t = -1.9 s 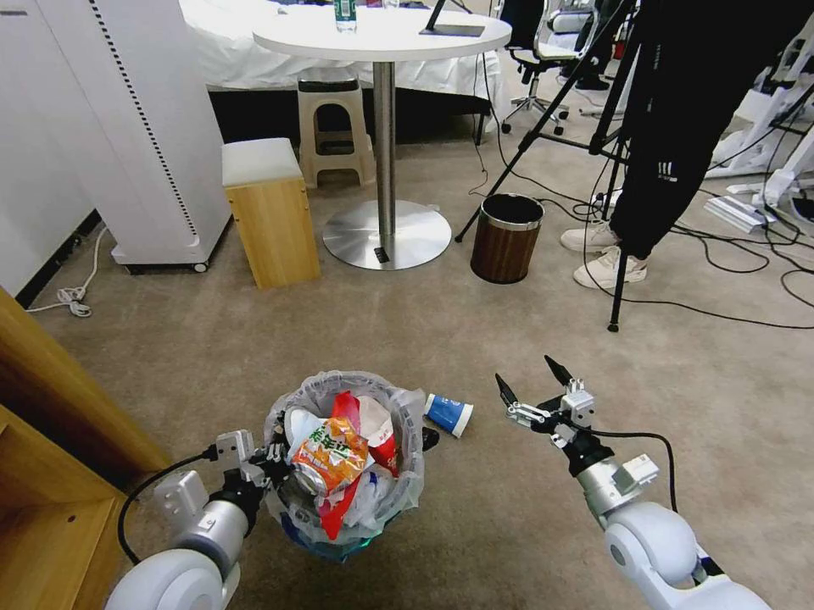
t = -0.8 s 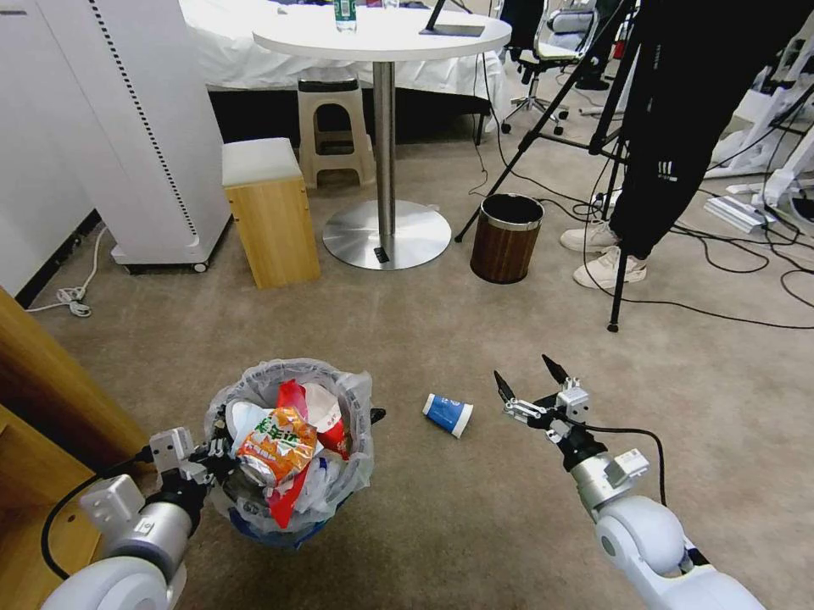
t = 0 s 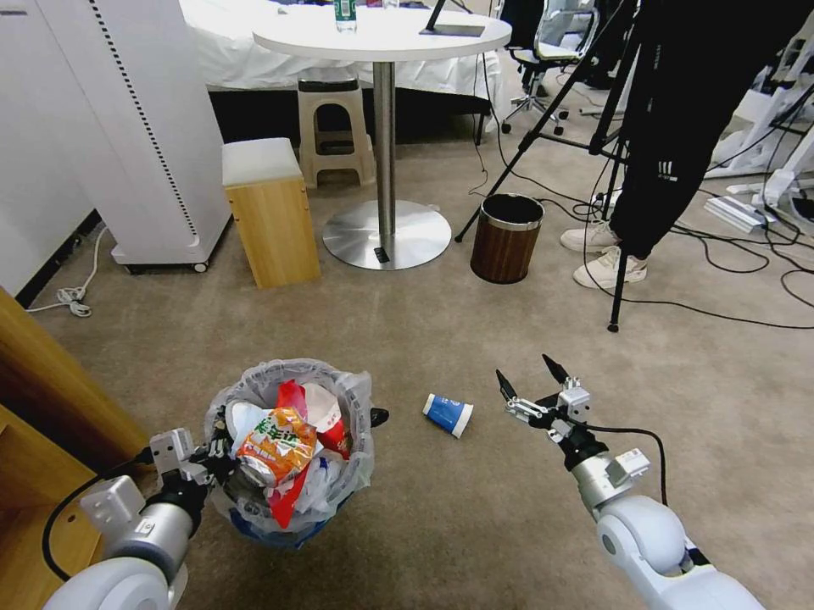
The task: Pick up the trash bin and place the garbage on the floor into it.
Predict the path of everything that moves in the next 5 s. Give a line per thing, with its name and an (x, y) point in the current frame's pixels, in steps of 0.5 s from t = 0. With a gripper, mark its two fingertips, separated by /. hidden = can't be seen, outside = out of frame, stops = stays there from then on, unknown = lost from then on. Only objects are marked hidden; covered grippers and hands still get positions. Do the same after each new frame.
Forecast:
blue paper cup: (448, 414) (448, 428) (451, 441) (453, 462) (456, 487) (458, 508) (459, 515) stops
robot's right gripper: (544, 358)/(498, 373) (542, 358)/(498, 373) (542, 359)/(498, 374) (541, 359)/(497, 375) (541, 360)/(497, 376) (541, 359)/(496, 376) (534, 393)/(492, 417) (510, 438)/(479, 474) (539, 479)/(506, 511) (563, 504)/(524, 529) (558, 537)/(519, 558)

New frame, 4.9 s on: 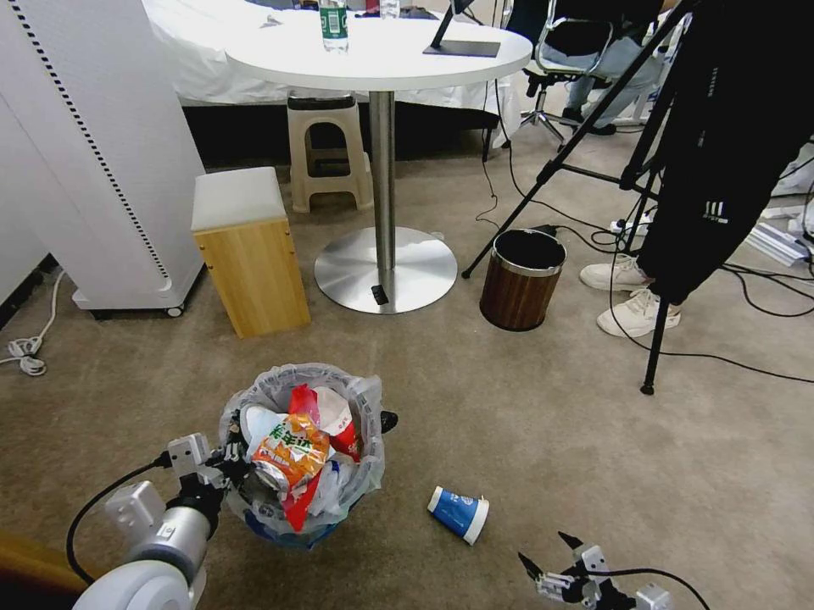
blue paper cup: (459, 515) (459, 515) (459, 515) (459, 514) (459, 514) (459, 513) (457, 513) (455, 513) (455, 512) (464, 502) (481, 472)
robot's right gripper: (562, 535)/(522, 556) (544, 546)/(506, 568) (530, 535)/(493, 556) (512, 534)/(477, 554) (502, 532)/(467, 551) (489, 515)/(454, 529) (469, 511)/(436, 523) (468, 516)/(436, 526) (456, 516)/(442, 521) (453, 514)/(453, 514) (470, 491)/(470, 491)

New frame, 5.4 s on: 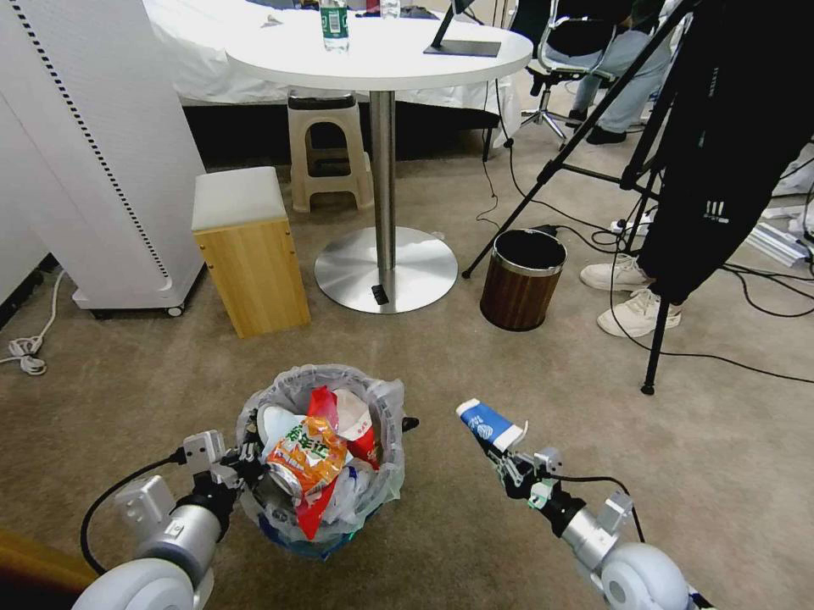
blue trash bin with plastic liner: (320, 459) (320, 468) (330, 470) (340, 471) (341, 473) (343, 475) (343, 472) (343, 470) (344, 470) (348, 473) (353, 477)
blue paper cup: (491, 426) (482, 408) (466, 393) (450, 379) (411, 386) (373, 393) (357, 401) (358, 407) (374, 409) (386, 409) (392, 405)
orange soda can: (305, 459) (301, 457) (310, 459) (318, 461) (321, 461) (324, 460) (325, 459) (334, 453) (350, 442) (358, 441) (367, 445)
robot's left gripper: (264, 430)/(265, 430) (264, 442)/(264, 442) (272, 441)/(272, 441) (282, 444)/(283, 444) (287, 445)/(287, 445) (288, 445)/(288, 445) (287, 444)/(287, 444) (286, 442)/(287, 442) (287, 441)/(287, 441) (294, 445)/(294, 445) (298, 447)/(299, 447)
robot's right gripper: (479, 440)/(479, 440) (472, 424)/(472, 425) (462, 424)/(462, 424) (447, 404)/(447, 404) (407, 399)/(407, 400) (368, 420)/(368, 420) (344, 430)/(344, 430) (354, 433)/(354, 433) (368, 430)/(368, 430) (377, 401)/(362, 422) (390, 394)/(362, 434)

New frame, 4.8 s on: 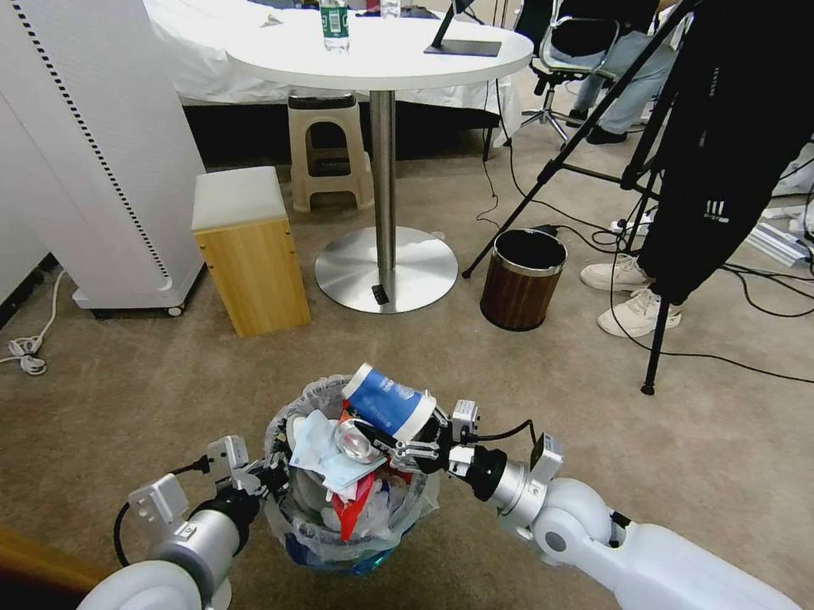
blue paper cup: (390, 404) (394, 405) (388, 402) (384, 403) (364, 400) (360, 403) (369, 412) (376, 417) stops
orange soda can: (364, 442) (373, 449) (374, 451) (380, 449) (376, 450) (375, 454) stops
robot's right gripper: (383, 393)/(360, 427) (388, 396)/(359, 437) (380, 397)/(350, 440) (368, 395)/(339, 443) (346, 400)/(315, 450) (344, 403)/(313, 453) (358, 420)/(327, 467) (372, 425)/(338, 465) (382, 426)/(345, 462) (401, 440)/(364, 474) (425, 440)/(388, 475)

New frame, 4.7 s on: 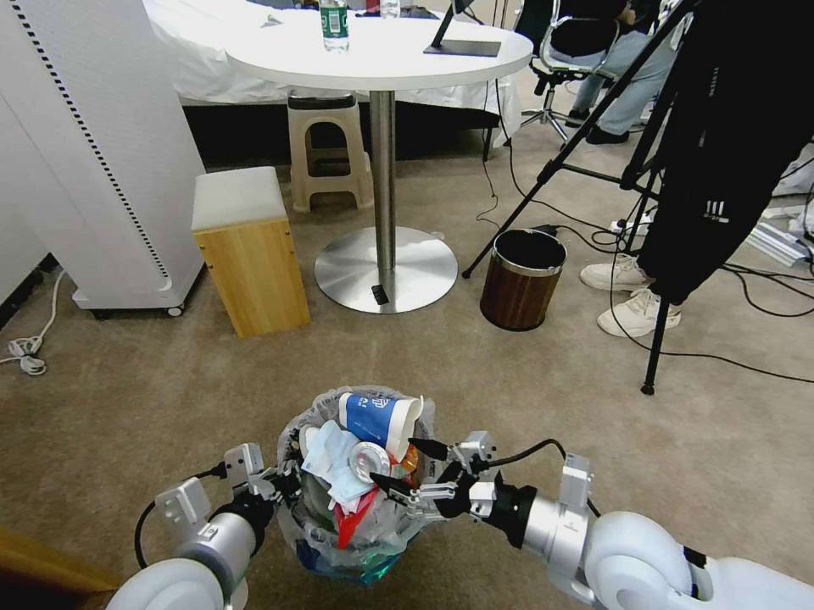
blue trash bin with plastic liner: (359, 483) (352, 480) (346, 477) (339, 469) (328, 468) (319, 465) (320, 459) stops
blue paper cup: (380, 421) (374, 418) (368, 416) (356, 410) (343, 410) (331, 407) (328, 399) stops
orange soda can: (382, 460) (376, 456) (370, 452) (358, 445) (345, 441) (335, 436) (336, 427) stops
robot's left gripper: (305, 453)/(305, 453) (302, 455)/(302, 454) (294, 449)/(295, 449) (288, 444)/(288, 444) (279, 446)/(280, 446) (272, 449)/(273, 449) (268, 453)/(276, 448) (259, 455)/(291, 439) (236, 446)/(283, 424) (197, 408)/(251, 391) (179, 390)/(239, 377)
robot's right gripper: (411, 442)/(374, 477) (431, 435)/(394, 471) (435, 424)/(399, 461) (446, 412)/(410, 447) (451, 388)/(415, 418) (455, 374)/(420, 401) (456, 373)/(421, 400) (455, 374)/(420, 402) (455, 369)/(419, 397) (514, 294)/(472, 300) (626, 263)/(576, 255)

